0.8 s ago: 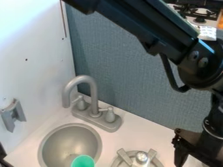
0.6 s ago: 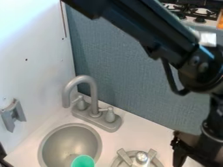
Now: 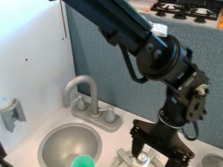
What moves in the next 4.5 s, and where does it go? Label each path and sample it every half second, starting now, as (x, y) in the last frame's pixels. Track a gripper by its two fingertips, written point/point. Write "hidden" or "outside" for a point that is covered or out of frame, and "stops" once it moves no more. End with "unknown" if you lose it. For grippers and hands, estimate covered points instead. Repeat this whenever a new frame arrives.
salt shaker with silver cap: (141, 164) (143, 163) (152, 162) (161, 160) (170, 158) hidden hidden hidden hidden hidden
black robot gripper: (135, 157)/(166, 166) (127, 149)/(153, 165) (139, 150)/(162, 163) (151, 150)/(171, 161) (163, 151)/(179, 159) outside outside outside outside outside

